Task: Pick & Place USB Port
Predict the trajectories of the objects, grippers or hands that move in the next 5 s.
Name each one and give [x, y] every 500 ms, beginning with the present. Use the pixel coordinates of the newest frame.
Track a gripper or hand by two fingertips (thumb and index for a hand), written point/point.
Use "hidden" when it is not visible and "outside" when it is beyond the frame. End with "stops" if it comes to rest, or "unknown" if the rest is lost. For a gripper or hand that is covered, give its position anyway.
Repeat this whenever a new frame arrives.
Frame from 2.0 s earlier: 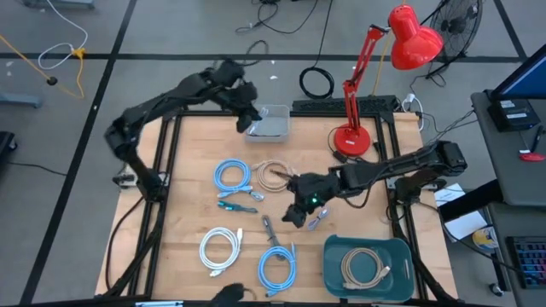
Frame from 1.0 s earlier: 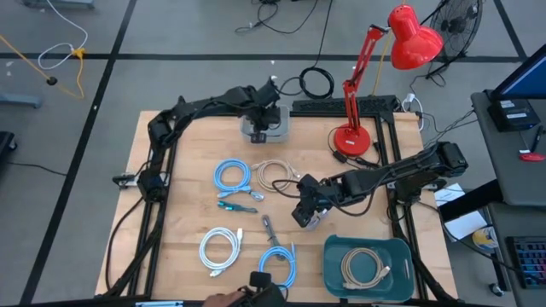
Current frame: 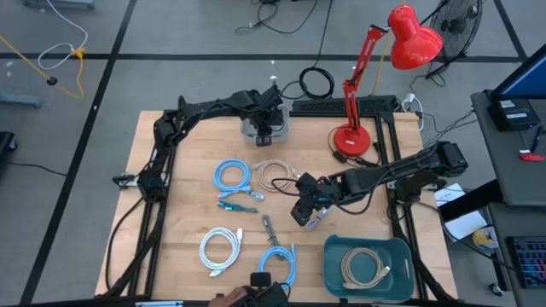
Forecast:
robot's left gripper: [269, 129]/[270, 133] [268, 125]/[269, 131] [266, 112]/[268, 118] [247, 151]/[247, 157] [231, 178]/[233, 184] [223, 184]/[225, 187] [227, 184]/[229, 187] [227, 186]/[229, 189] [227, 190]/[229, 193] stops
robot's right gripper: [294, 208]/[300, 201] [294, 208]/[300, 201] [293, 208]/[299, 201] [291, 205]/[297, 198] [291, 206]/[296, 198] [290, 203]/[295, 195] [284, 192]/[287, 183] [280, 188]/[282, 180] [278, 191]/[277, 181] [280, 192]/[279, 183] [280, 187]/[280, 185]

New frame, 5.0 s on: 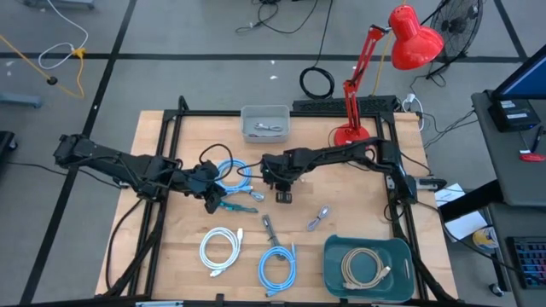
coiled beige cable: [279, 173] [281, 156] [303, 165] [337, 210] [353, 248] [358, 264] [353, 261] stops
robot's left gripper: [225, 191]/[227, 194] [226, 189]/[228, 192] [226, 188]/[228, 191] [226, 190]/[228, 194] [225, 211]/[226, 214] [229, 211]/[231, 214] [237, 212]/[239, 214] [244, 222]/[246, 224] [244, 222]/[246, 224] [250, 216]/[251, 218] [246, 185]/[245, 188]
robot's right gripper: [280, 187]/[280, 185] [278, 173]/[278, 172] [300, 187]/[301, 186] [337, 233]/[338, 231] [356, 277]/[356, 275] [364, 288]/[364, 286] [362, 280]/[362, 278] [358, 284]/[357, 280] [355, 283]/[353, 274] [350, 285]/[348, 273] [316, 250]/[313, 239]

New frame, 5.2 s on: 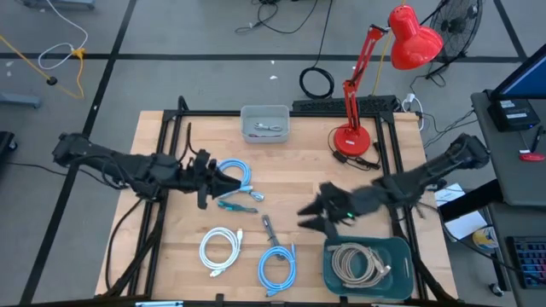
small teal USB cable: [237, 207] [237, 207] [237, 207] [237, 207] [237, 207] [237, 207] [237, 207] [239, 182] [245, 139] [256, 107] [263, 113]
robot's left gripper: [241, 183]/[241, 187] [224, 194]/[224, 199] [225, 202]/[224, 207] [237, 198]/[235, 208] [237, 203]/[235, 214] [239, 203]/[237, 214] [239, 208]/[238, 213] [240, 197]/[240, 198] [250, 122]/[251, 123] [266, 108]/[266, 108] [268, 116]/[268, 116]
robot's right gripper: [297, 223]/[297, 214] [281, 201]/[283, 194] [279, 189]/[283, 184] [279, 188]/[283, 182] [279, 187]/[283, 182] [279, 188]/[283, 182] [279, 190]/[283, 185] [279, 190]/[283, 185] [279, 192]/[283, 186] [279, 186]/[283, 180] [280, 187]/[284, 180]

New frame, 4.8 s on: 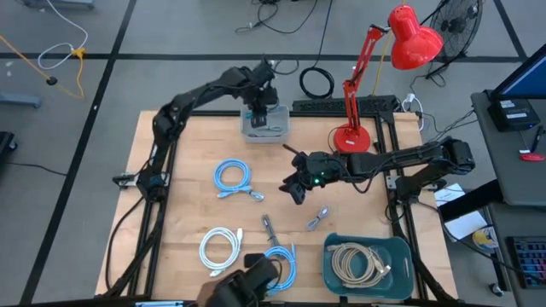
coiled beige cable: [351, 264] [351, 264] [351, 264] [351, 264] [351, 264] [351, 264] [351, 264] [351, 264] [350, 264] [343, 254] [341, 255]
teal plastic bin: [369, 269] [369, 269] [369, 269] [369, 269] [369, 269] [369, 269] [369, 269] [369, 269] [368, 268] [357, 258] [354, 259]
coiled beige cable: [363, 269] [363, 269] [363, 269] [363, 269] [363, 269] [363, 269] [363, 269] [363, 269] [363, 268] [354, 259] [352, 260]
operator's hand: [225, 284]/[236, 274] [231, 282]/[242, 272] [234, 277]/[244, 268] [235, 276]/[245, 266] outside outside outside outside outside outside outside
robot's left gripper: [266, 113]/[266, 114] [270, 119]/[270, 120] [270, 118]/[270, 118] [268, 112]/[268, 119] [270, 105]/[271, 112] [260, 144]/[260, 151] [250, 199]/[249, 207] [244, 214]/[244, 223] [243, 210]/[243, 219] [242, 205]/[242, 213] [240, 201]/[239, 209]
robot's right gripper: [279, 187]/[283, 181] [281, 186]/[284, 180] [282, 186]/[286, 180] [282, 186]/[286, 180] [282, 187]/[286, 181] [286, 210]/[288, 204] [293, 232]/[293, 226] [296, 244]/[289, 238] [312, 248]/[311, 239] [324, 224]/[323, 217] [321, 226]/[320, 221]

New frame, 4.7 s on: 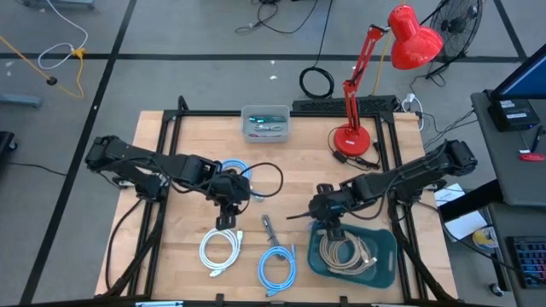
coiled beige cable: [340, 250] [342, 258] [345, 265] [351, 268] [357, 270] stops
teal plastic bin: [352, 254] [355, 262] [358, 270] [363, 273] [369, 275] stops
coiled beige cable: [351, 255] [353, 264] [356, 273] [362, 275] [369, 275] stops
robot's left gripper: [241, 204]/[241, 213] [240, 199]/[240, 208] [241, 196]/[241, 205] [241, 194]/[241, 203] [244, 191]/[244, 200] [245, 187]/[246, 196] [246, 183]/[247, 191] [246, 179]/[247, 188] [244, 183]/[245, 191] [244, 188]/[245, 196] [244, 181]/[245, 189]
robot's right gripper: [318, 224]/[317, 217] [324, 230]/[324, 229] [331, 238]/[331, 238] [341, 237]/[341, 237] [339, 240]/[339, 240] [340, 245]/[340, 245] [338, 247]/[337, 246] [339, 253]/[336, 245] [339, 253]/[335, 241] [349, 234]/[347, 221] [316, 205]/[316, 193]

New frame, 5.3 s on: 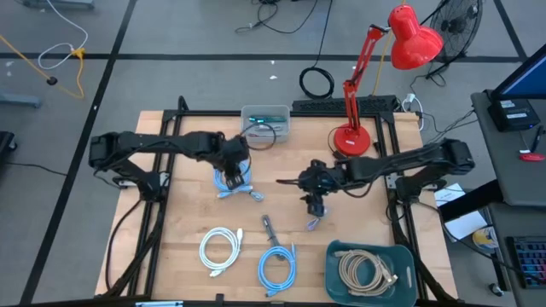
coiled light blue cable: [232, 177] [232, 177] [234, 179] [235, 178] [236, 172] [237, 167] [237, 157] [236, 147] [244, 149] [244, 149] [239, 147]
robot's left gripper: [235, 167]/[238, 173] [236, 181]/[237, 188] [237, 192]/[238, 199] [236, 194]/[237, 197] [235, 188]/[235, 191] [244, 176]/[245, 178] [207, 159]/[203, 161] [215, 152]/[211, 154] [219, 155]/[215, 157] stops
robot's right gripper: [301, 199]/[302, 187] [291, 192]/[294, 181] [290, 192]/[294, 181] [290, 192]/[295, 182] [290, 191]/[295, 183] [283, 189]/[289, 181] [268, 171]/[267, 164] [280, 144]/[271, 143] [272, 149]/[260, 146] [281, 156]/[267, 151] [278, 158]/[264, 154]

